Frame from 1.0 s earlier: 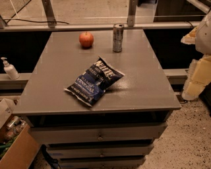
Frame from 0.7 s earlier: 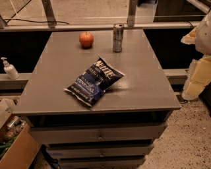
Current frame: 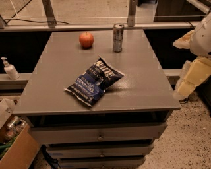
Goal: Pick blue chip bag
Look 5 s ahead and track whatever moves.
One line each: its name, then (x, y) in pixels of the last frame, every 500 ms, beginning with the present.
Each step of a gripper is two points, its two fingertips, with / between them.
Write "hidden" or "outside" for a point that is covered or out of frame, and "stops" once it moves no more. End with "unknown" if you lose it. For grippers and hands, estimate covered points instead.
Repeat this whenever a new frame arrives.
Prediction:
blue chip bag: (94, 82) (94, 82) (94, 82) (94, 82) (94, 82) (94, 82) (94, 82) (92, 81) (87, 80) (85, 79) (83, 75)
robot gripper: (174, 44)/(178, 97) (149, 50)/(152, 100) (122, 53)/(124, 103) (120, 52)/(121, 101) (112, 50)/(111, 97) (103, 47)/(100, 91) (104, 50)/(100, 90) (105, 56)/(101, 89) (98, 64)/(96, 83) (97, 66)/(96, 76) (95, 64)/(95, 69)

